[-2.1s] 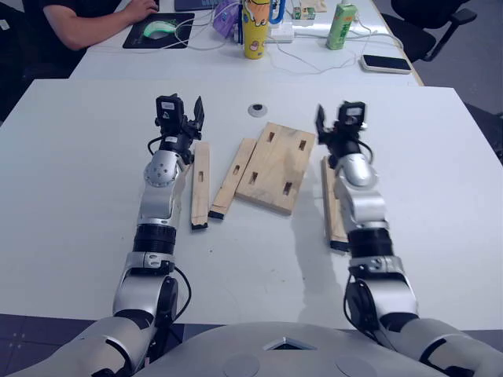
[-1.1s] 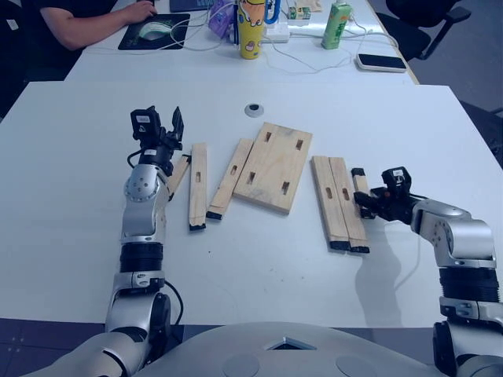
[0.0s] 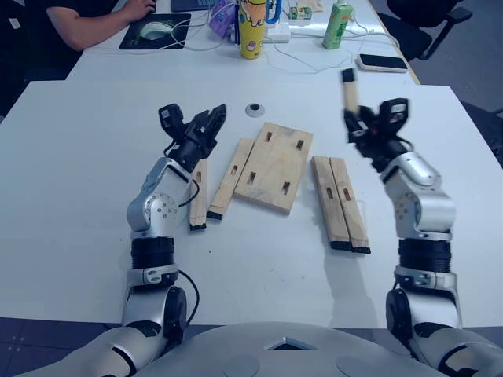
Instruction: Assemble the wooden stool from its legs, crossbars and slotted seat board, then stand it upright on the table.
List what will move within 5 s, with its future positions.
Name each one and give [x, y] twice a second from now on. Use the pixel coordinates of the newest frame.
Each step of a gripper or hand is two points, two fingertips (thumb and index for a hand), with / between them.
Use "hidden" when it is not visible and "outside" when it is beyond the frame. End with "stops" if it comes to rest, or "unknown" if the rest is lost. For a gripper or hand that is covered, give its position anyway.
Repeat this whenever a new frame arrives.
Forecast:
short wooden crossbar with black ends: [351, 104] [295, 126] [280, 137] [278, 137] [257, 140] [224, 144] [218, 149] [220, 147] [224, 145] [227, 146] [230, 146]
left gripper: [208, 110]/[225, 104] [262, 112]/[272, 112] [267, 115]/[277, 115] [264, 112]/[271, 113] [242, 113]/[249, 116] [209, 118]/[216, 122] [202, 124]/[209, 129] [209, 123]/[215, 125] [216, 122]/[223, 124] [222, 132]/[229, 133] [214, 105]/[225, 106]
right gripper: [344, 112]/[361, 107] [288, 134]/[303, 126] [273, 146]/[285, 137] [271, 148]/[284, 138] [279, 151]/[291, 141] [292, 154]/[304, 145] [293, 156]/[305, 147] [290, 159]/[302, 150] [287, 164]/[298, 155] [284, 168]/[295, 159] [282, 169]/[293, 160]

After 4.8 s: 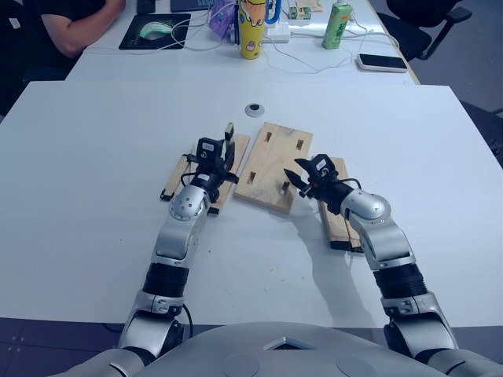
left gripper: [226, 141]/[233, 142] [196, 50]/[214, 53] [246, 51]/[252, 51] [243, 71]/[249, 73] [238, 79]/[244, 79] [216, 0]/[225, 0] [208, 17]/[220, 19] [200, 34]/[216, 38] [206, 84]/[232, 89] [211, 125]/[237, 128] [226, 131]/[237, 133]
right gripper: [283, 168]/[294, 159] [281, 170]/[292, 162] [275, 169]/[285, 160] [273, 169]/[283, 161] [271, 169]/[281, 160] [263, 168]/[274, 159] [265, 170]/[276, 161] stops

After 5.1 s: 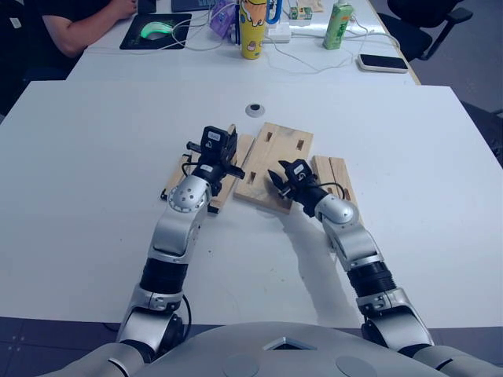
short wooden crossbar with black ends: [233, 147] [238, 87] [247, 80] [256, 86] [266, 92] [267, 96] [269, 100] [361, 66] [371, 67] [350, 78] [291, 115]
slotted wooden leg with black tip: [230, 173] [254, 121] [272, 117] [288, 126] [304, 134] [306, 138] [308, 141] [398, 108] [403, 108] [385, 114] [330, 138]
wooden seat board with four slots: [274, 167] [274, 167] [273, 167] [273, 167] [273, 167] [273, 167] [273, 167] [273, 167] [274, 167] [265, 162] [261, 167]
left gripper: [229, 131]/[237, 132] [226, 54]/[235, 64] [230, 42]/[240, 53] [236, 46]/[247, 56] [242, 50]/[253, 59] [245, 82]/[256, 89] [248, 114]/[259, 118] [254, 164]/[260, 189] [267, 181]/[266, 210] [257, 175]/[261, 200] [251, 184]/[259, 207]
right gripper: [268, 170]/[278, 161] [305, 122]/[320, 117] [316, 109]/[324, 108] [321, 106]/[318, 107] [326, 102]/[312, 107] [328, 106]/[316, 110] [330, 110]/[319, 113] [425, 81]/[413, 86] [432, 82]/[420, 86] [409, 88]/[399, 91] [339, 119]/[340, 113]

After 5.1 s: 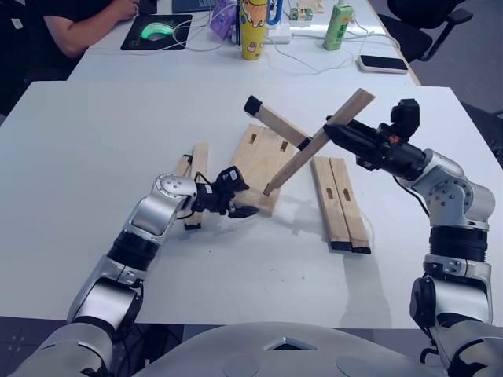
short wooden crossbar with black ends: [277, 123] [266, 133] [251, 151] [247, 156] [246, 156] [242, 158] [243, 156] [245, 152] [242, 145] [244, 145] [251, 142]
slotted wooden leg with black tip: [317, 144] [305, 147] [293, 157] [289, 162] [286, 161] [282, 163] [282, 162] [283, 161] [279, 155] [281, 154] [289, 149]
wooden seat board with four slots: [260, 169] [260, 169] [259, 170] [257, 172] [257, 173] [257, 172] [259, 171] [263, 168] [263, 163] [264, 163] [267, 160]
left gripper: [250, 187]/[259, 210] [251, 188]/[263, 210] [249, 190]/[261, 211] [247, 191]/[261, 212] [248, 192]/[262, 211] [248, 191]/[262, 210] [248, 189]/[262, 208] [248, 185]/[263, 204] [246, 178]/[261, 196] [247, 177]/[262, 194] [230, 177]/[245, 193]
right gripper: [323, 126]/[326, 118] [307, 134]/[311, 120] [288, 156]/[294, 137] [280, 163]/[288, 143] [276, 161]/[284, 142] [272, 164]/[279, 144] [273, 174]/[281, 153] [275, 192]/[287, 168] [343, 24]/[359, 24] [240, 88]/[245, 83] [250, 113]/[256, 110]
human hand on the left: [136, 6]/[139, 2] [138, 6]/[141, 2] [135, 10]/[137, 5] [135, 15]/[136, 10] [138, 18]/[140, 13] [139, 18]/[141, 13] [139, 17]/[141, 12] [141, 16]/[144, 10] [140, 11]/[143, 6] [152, 24]/[158, 18] [149, 17]/[154, 12]

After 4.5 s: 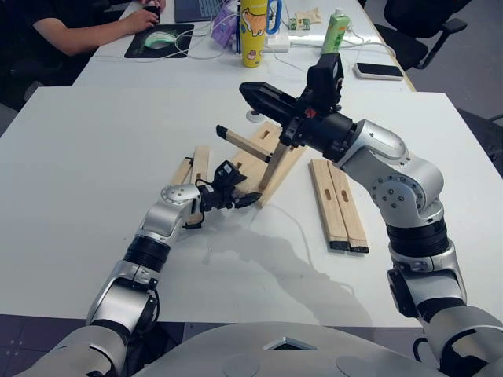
short wooden crossbar with black ends: [244, 145] [251, 142] [259, 139] [266, 136] [273, 135] [272, 135] [272, 135] [267, 135] [259, 135] [252, 134] [247, 134]
slotted wooden leg with black tip: [281, 154] [289, 149] [297, 144] [306, 139] [314, 139] [312, 138] [313, 138] [308, 139] [299, 139] [290, 140] [286, 141]
wooden seat board with four slots: [264, 163] [267, 160] [270, 157] [273, 154] [276, 152] [274, 152] [274, 152] [272, 152] [268, 152] [265, 153] [263, 153]
slotted wooden leg with black tip: [198, 187] [189, 184] [180, 181] [171, 178] stops
short wooden crossbar with black ends: [178, 179] [173, 177] [168, 175] [163, 173] stops
slotted wooden leg with black tip: [329, 203] [330, 203] [330, 202] [331, 202] [331, 202] [330, 202] [330, 202] [329, 199] [327, 194] [325, 189] [325, 112]
left gripper: [247, 177]/[262, 194] [230, 177]/[245, 193] [213, 177]/[229, 193] [196, 177]/[212, 192] [215, 185]/[233, 200] [215, 192]/[233, 207] [217, 193]/[235, 208] [217, 192]/[235, 207] [218, 191]/[236, 207] [219, 190]/[236, 206] [220, 181]/[238, 196]
right gripper: [240, 88]/[245, 83] [250, 113]/[256, 110] [261, 139]/[266, 136] [271, 164]/[277, 163] [278, 181]/[284, 178] [318, 189]/[331, 186] [322, 197]/[344, 191] [314, 199]/[338, 193] [314, 196]/[335, 191] [314, 193]/[333, 189] [313, 119]/[336, 118]
human hand on the left: [152, 24]/[158, 18] [149, 17]/[154, 12] [146, 9]/[149, 6] [142, 1]/[145, 0] [147, 5]/[149, 0] [141, 5]/[143, 0] [141, 4]/[143, 0] [142, 5]/[145, 0] [144, 6]/[147, 1] stops

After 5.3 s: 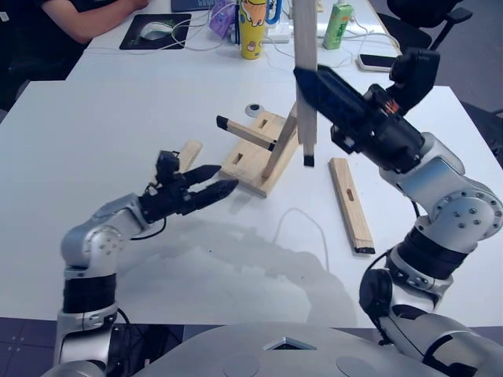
slotted wooden leg with black tip: [306, 67] [251, 167] [247, 178] [244, 183] [237, 188] [219, 178] [216, 176] [216, 174] [211, 173] [210, 173] [215, 173]
left gripper: [221, 167]/[239, 181] [217, 130]/[222, 141] [232, 140]/[231, 150] [235, 146]/[233, 154] [228, 151]/[227, 158] [208, 144]/[209, 150] [205, 143]/[208, 149] [205, 141]/[206, 147] [198, 141]/[201, 147] [198, 141]/[201, 146] [202, 140]/[205, 144]
right gripper: [294, 69]/[318, 66] [263, 202]/[274, 181] [260, 211]/[269, 189] [260, 214]/[267, 191] [265, 213]/[267, 187] [265, 188]/[282, 167] [258, 176]/[281, 161] [254, 180]/[274, 163] [259, 186]/[279, 169] [266, 188]/[289, 176] [260, 177]/[285, 168]

